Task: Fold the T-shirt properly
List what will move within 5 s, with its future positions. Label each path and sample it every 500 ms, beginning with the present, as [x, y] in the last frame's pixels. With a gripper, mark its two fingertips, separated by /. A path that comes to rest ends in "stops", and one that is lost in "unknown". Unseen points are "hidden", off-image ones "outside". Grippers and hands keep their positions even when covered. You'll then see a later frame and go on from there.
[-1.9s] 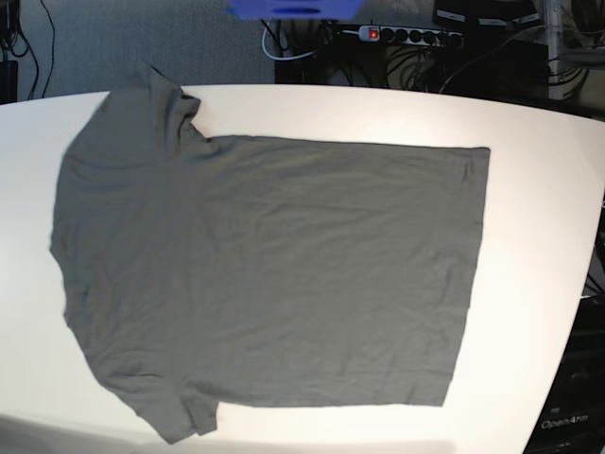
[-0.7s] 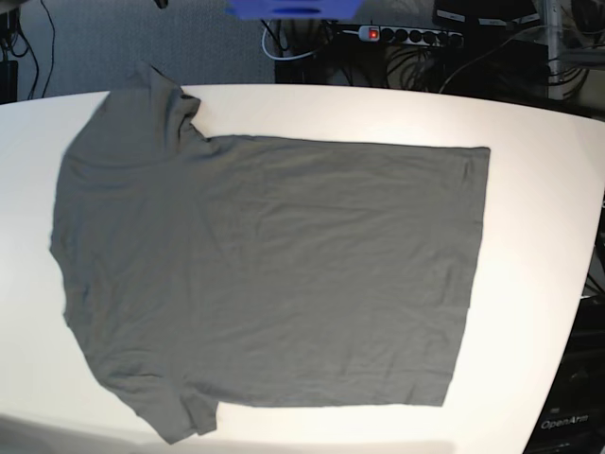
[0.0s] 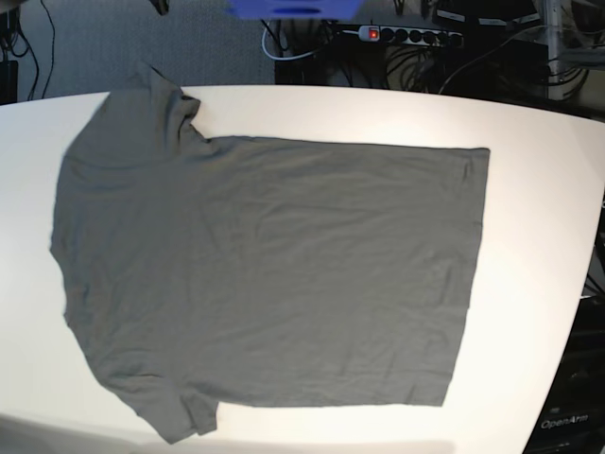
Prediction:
robot's left gripper: [418, 17]/[398, 15] [464, 71]/[445, 70] [518, 135]/[502, 138] [519, 153]/[505, 158] [500, 160]/[485, 164] [501, 166]/[487, 171] [493, 168]/[479, 171] [485, 168]/[472, 170] [478, 167]/[476, 167] [483, 165]/[480, 165] [483, 164]/[481, 165]
robot's right gripper: [156, 13]/[155, 13] [157, 14]/[156, 14] [157, 14]/[155, 14] [153, 15]/[152, 15] [153, 14]/[152, 14] [154, 17]/[152, 17] [154, 17]/[152, 17] [154, 17]/[153, 17] [154, 17]/[153, 17] [124, 41]/[122, 42] [131, 55]/[118, 58]

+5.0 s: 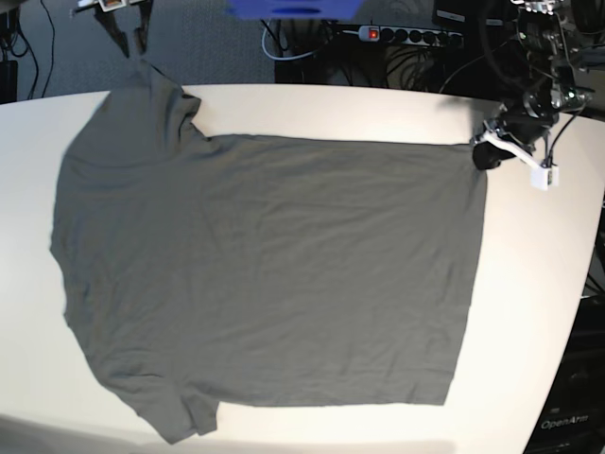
robot's right gripper: [135, 53]/[122, 56] [160, 53]/[134, 58] [159, 69]/[134, 74] [158, 80]/[133, 84] [139, 79]/[138, 79] [117, 70]/[116, 70] [142, 60]/[115, 61] [168, 57]/[134, 60] [170, 72]/[137, 75] [154, 78]/[122, 78] [160, 76]/[128, 76]

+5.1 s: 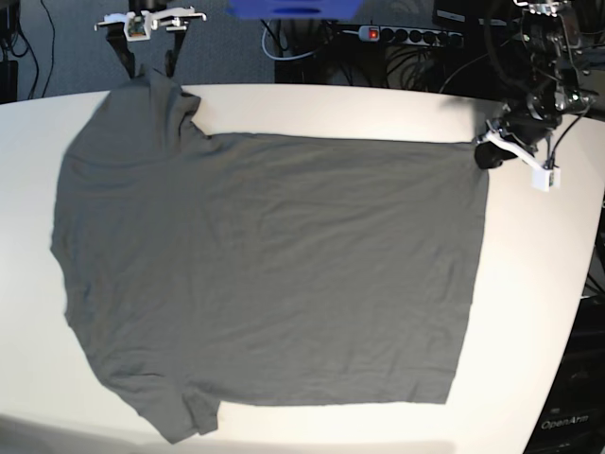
grey T-shirt: [257, 260] [257, 261] [256, 261] [256, 260] [258, 257] [266, 238] [271, 222] [270, 217] [274, 219] [276, 226] [277, 239]
robot's left gripper: [485, 163]/[483, 164] [485, 169]/[483, 169] [486, 170]/[483, 170] [486, 170]/[483, 170] [487, 163]/[485, 163] [494, 140]/[491, 140] [504, 124]/[501, 124] [506, 120]/[503, 120] [528, 132]/[525, 132] [530, 156]/[527, 156] [534, 185]/[531, 185]
robot's right gripper: [160, 76]/[128, 76] [147, 78]/[114, 77] [137, 77]/[125, 77] [125, 75]/[123, 75] [119, 61]/[117, 60] [100, 56]/[98, 55] [97, 48]/[95, 48] [79, 46]/[77, 46] [64, 74]/[62, 73] [61, 111]/[59, 111] [65, 159]/[63, 159]

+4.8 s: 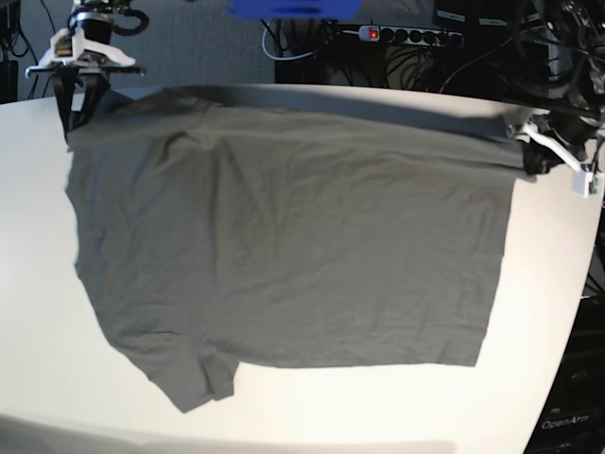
grey T-shirt: [277, 235] [277, 246] [279, 249] [280, 252] [281, 256] [282, 258] [282, 261] [282, 264] stops
robot's left gripper: [533, 173]/[530, 173] [534, 197]/[531, 197] [527, 193]/[524, 193] [528, 200]/[525, 200] [538, 219]/[535, 219] [529, 232]/[526, 232] [533, 236]/[530, 236] [533, 255]/[530, 255] [534, 257]/[531, 257] [512, 255]/[509, 255] [520, 258]/[517, 258]
robot's right gripper: [63, 138]/[61, 138] [76, 183]/[74, 183] [106, 212]/[105, 212] [125, 227]/[123, 227] [122, 247]/[120, 248] [119, 262]/[117, 262] [118, 272]/[116, 272] [135, 277]/[133, 278] [132, 297]/[130, 297] [124, 290]/[122, 291] [129, 293]/[127, 294]

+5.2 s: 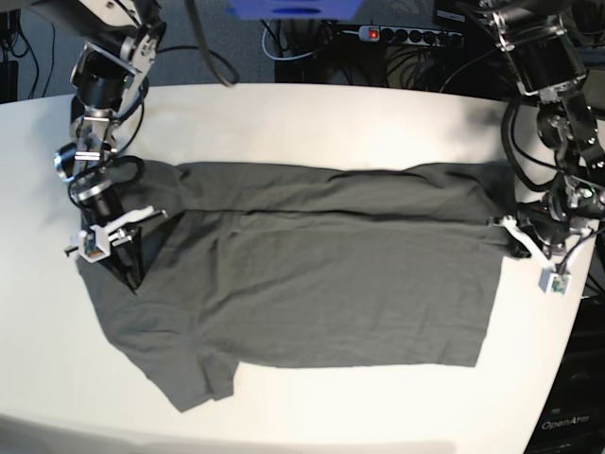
robot's left gripper: [519, 255]/[516, 255] [522, 259]/[514, 258] [527, 267]/[513, 265] [517, 251]/[515, 251] [505, 236]/[503, 236] [501, 229]/[498, 228] [497, 224]/[495, 224] [500, 233]/[498, 233] stops
robot's right gripper: [133, 293]/[132, 293] [142, 288]/[124, 294] [128, 287]/[109, 293] [108, 263]/[106, 264] [120, 253]/[118, 254] [123, 250]/[121, 250] [129, 231]/[127, 232] [118, 238]/[116, 238] [107, 240]/[106, 241] [108, 236]/[106, 236] [101, 227]/[99, 227]

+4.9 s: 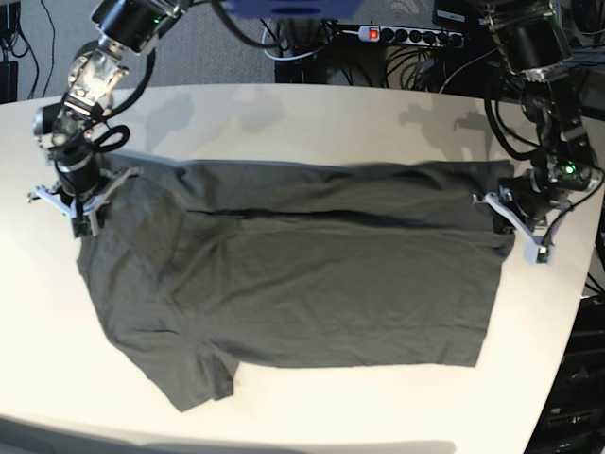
grey T-shirt: [283, 266] [283, 266] [282, 261] [281, 256] [280, 251] [280, 238] [279, 223] [279, 213] [282, 206] stops
robot's left gripper: [500, 233]/[498, 233] [500, 233]/[498, 233] [482, 213]/[480, 213] [493, 203]/[491, 202] [496, 192]/[494, 191] [496, 182]/[494, 182] [505, 160]/[503, 159] [509, 145]/[507, 145] [509, 134]/[507, 133] [515, 127]/[513, 127] [524, 135]/[522, 135]
robot's right gripper: [99, 228]/[97, 228] [118, 211]/[116, 211] [114, 206]/[112, 206] [110, 192]/[108, 192] [109, 178]/[107, 178] [102, 164]/[100, 163] [95, 147]/[93, 146] [93, 138]/[92, 138] stops

